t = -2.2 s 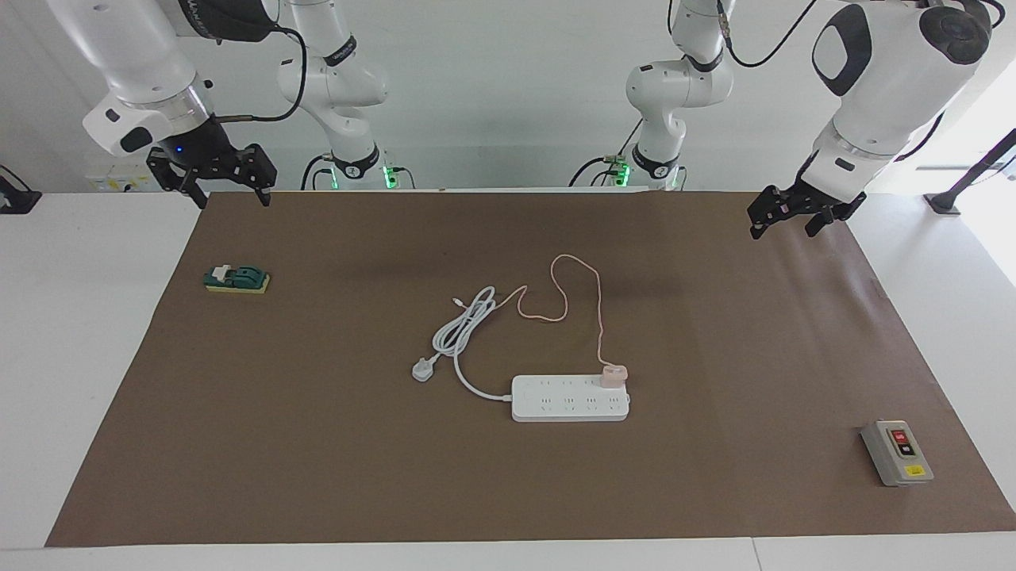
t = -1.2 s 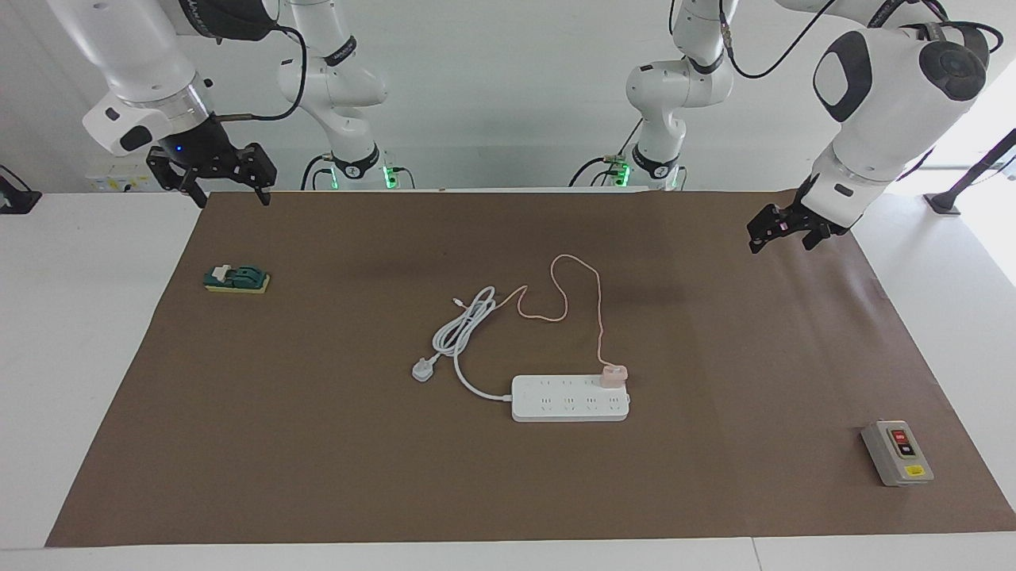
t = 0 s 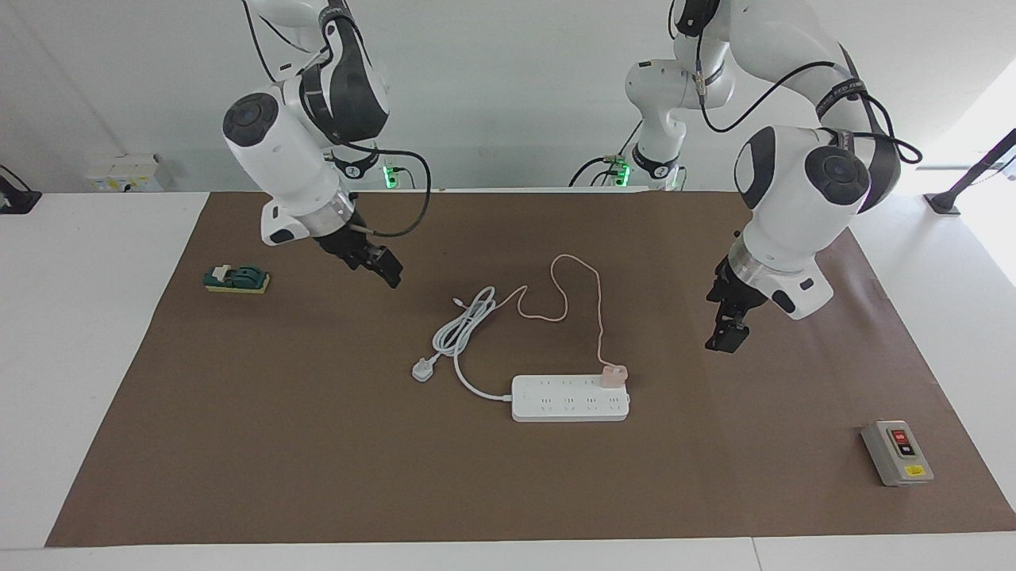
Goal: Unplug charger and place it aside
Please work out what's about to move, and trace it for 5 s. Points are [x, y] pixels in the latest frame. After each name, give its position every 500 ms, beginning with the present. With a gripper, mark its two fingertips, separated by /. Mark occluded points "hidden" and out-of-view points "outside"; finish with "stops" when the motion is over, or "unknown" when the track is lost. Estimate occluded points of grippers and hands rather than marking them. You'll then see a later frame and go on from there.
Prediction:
pink charger with cable: [614, 376] [614, 376] [614, 376] [614, 376] [614, 376] [614, 376] [614, 376] [619, 372] [646, 352] [687, 329] [737, 304]
robot's left gripper: [715, 345]/[715, 301] [691, 366]/[677, 322] [646, 370]/[629, 328] [625, 382]/[610, 340] [622, 385]/[608, 344] [619, 385]/[607, 352] [617, 383]/[612, 368] [618, 382]/[614, 367] [647, 360]/[641, 345] [676, 344]/[675, 328] [733, 307]/[742, 295]
robot's right gripper: [354, 265]/[391, 281] [457, 309]/[473, 340] [511, 348]/[510, 390] [530, 362]/[533, 406] [532, 369]/[538, 413] [539, 365]/[549, 407] [532, 369]/[544, 410] [524, 376]/[534, 417] stops

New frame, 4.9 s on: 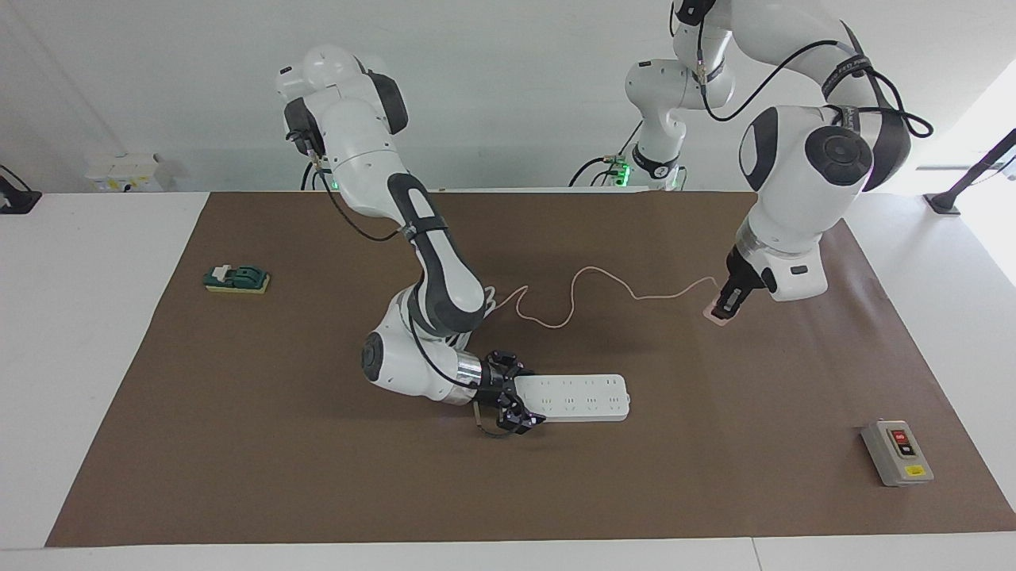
pink charger with cable: [718, 312] [795, 278] [791, 292] [760, 302] stops
robot's left gripper: [720, 315]/[727, 302] [792, 276]/[806, 271] [787, 287]/[803, 288] [756, 294]/[771, 297] [749, 290]/[768, 293] [757, 290]/[801, 296] [769, 284]/[813, 282] [772, 256]/[819, 246] [769, 248]/[816, 238] stops
robot's right gripper: [530, 378]/[540, 418] [514, 372]/[525, 414] [443, 329]/[461, 369] [373, 294]/[402, 325] [281, 279]/[329, 289] [212, 255]/[271, 251] [200, 205]/[259, 203] stops

